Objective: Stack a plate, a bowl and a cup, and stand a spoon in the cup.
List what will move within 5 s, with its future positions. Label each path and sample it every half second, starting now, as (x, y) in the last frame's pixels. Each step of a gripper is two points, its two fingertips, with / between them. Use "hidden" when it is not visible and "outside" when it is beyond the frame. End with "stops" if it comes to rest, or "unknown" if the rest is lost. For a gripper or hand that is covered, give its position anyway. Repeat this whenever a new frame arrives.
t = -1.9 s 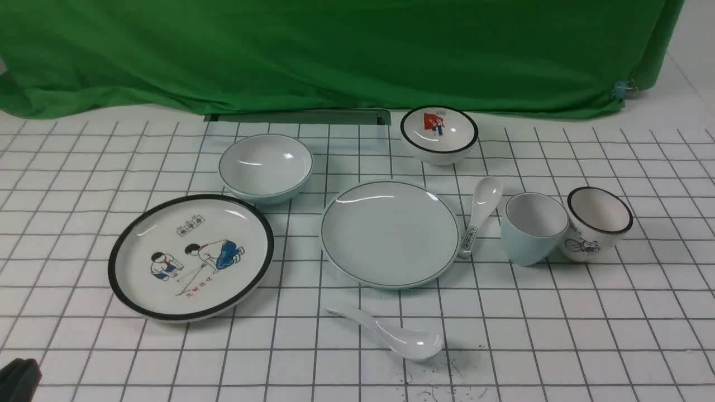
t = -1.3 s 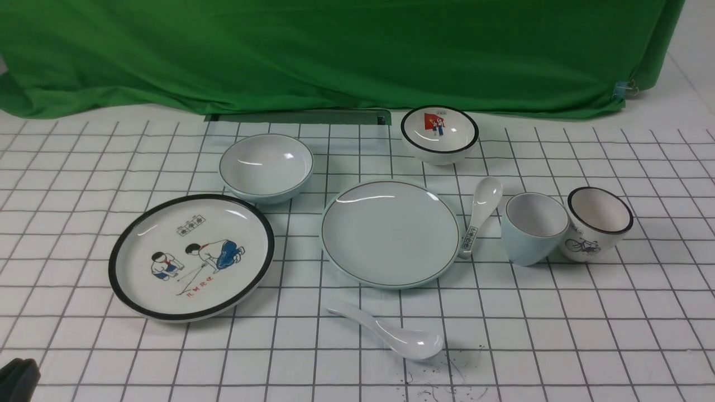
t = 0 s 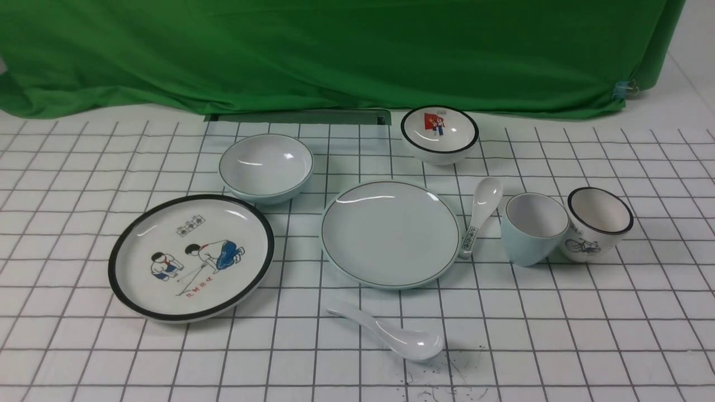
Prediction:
robot's left gripper: outside outside (154, 274)/(155, 274) (176, 279)/(177, 279) (177, 291)/(178, 291) (177, 291)/(178, 291) (185, 291)/(186, 290) (184, 274)/(186, 274) (207, 142)/(242, 143) (216, 171)/(248, 172) (224, 180)/(241, 180)
robot's right gripper: outside outside (650, 282)/(651, 281) (564, 213)/(586, 208) (547, 228)/(570, 224) (536, 214)/(571, 211) (531, 226)/(568, 223) (535, 205)/(573, 202) (577, 184)/(619, 173) (579, 188)/(621, 177) (576, 178)/(618, 166)

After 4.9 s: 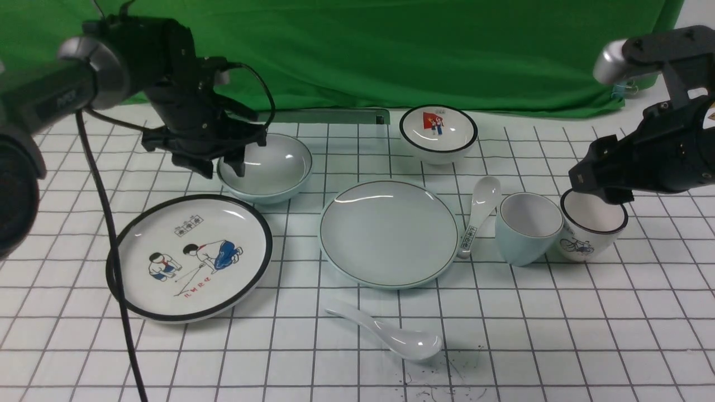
pale blue bowl: (266, 169) (308, 152) (375, 197) (398, 215) stops
pale blue cup: (528, 229) (528, 229) (528, 229) (528, 229) (524, 224) (521, 216) (521, 212) (514, 207) (499, 203) (486, 168) (408, 203)
robot's left gripper: (215, 171)/(241, 170) (270, 150)/(272, 150) (367, 209)/(369, 209) (340, 204)/(364, 210) (282, 47)/(325, 60) (200, 42)/(228, 51) (152, 160)/(178, 172) (149, 164)/(176, 176) (154, 158)/(182, 170) (77, 161)/(77, 161) (125, 201)/(125, 201)
robot's right gripper: (576, 178)/(618, 166) (576, 178)/(618, 166) (577, 181)/(619, 169) (575, 192)/(617, 180) (541, 233)/(579, 231) (525, 225)/(561, 229) (519, 207)/(554, 214) (514, 193)/(548, 201) (517, 198)/(533, 200) (509, 156)/(515, 156) (426, 182)/(432, 180)

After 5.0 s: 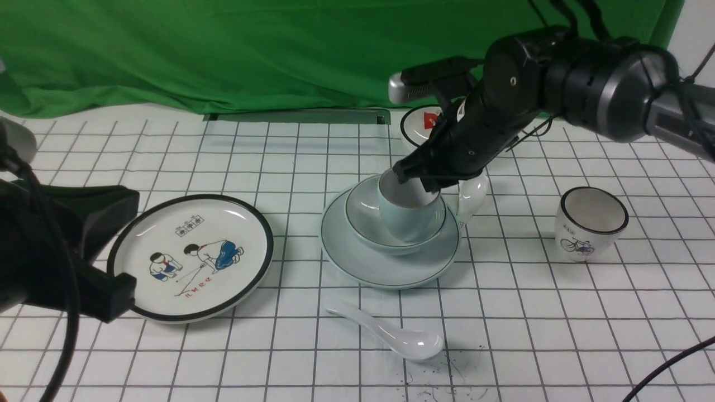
plain white spoon: (388, 334) (388, 334) (388, 334) (388, 334) (388, 334) (388, 334) (388, 334) (390, 327) (373, 182) (370, 142) (378, 167)
robot's left gripper: (125, 201)/(125, 201) (128, 198)/(128, 198) (139, 218)/(139, 218) (151, 231)/(151, 231) (151, 231)/(151, 231) (151, 231)/(151, 231) (151, 232)/(151, 232) (151, 231)/(151, 231) (151, 229)/(151, 229) (153, 222)/(153, 223) (151, 221)/(151, 221)
robot's right gripper: (426, 182)/(432, 180) (424, 183)/(438, 178) (421, 145)/(444, 131) (412, 189)/(432, 179) (397, 188)/(418, 180) (397, 179)/(429, 150) (375, 312)/(393, 284) (350, 322)/(359, 306) (320, 159)/(330, 147) (342, 120)/(354, 112) (351, 138)/(363, 130)

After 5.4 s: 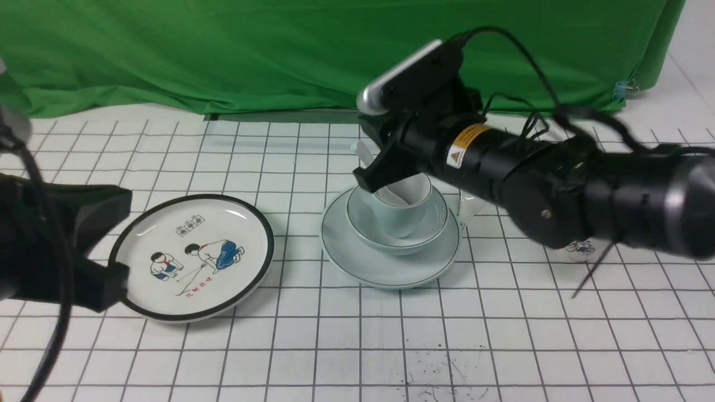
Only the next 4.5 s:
robot's left gripper: (119, 202)/(120, 202) (47, 212)/(47, 212) (63, 243)/(63, 243) (63, 243)/(64, 244) (63, 244)/(64, 244) (63, 244)/(64, 244) (28, 260)/(29, 261) (38, 367)/(39, 367) (44, 371)/(45, 371) (44, 371)/(45, 371)
robot's right gripper: (365, 121)/(378, 111) (621, 57)/(623, 56) outside (647, 398)/(651, 393) outside outside outside outside stops

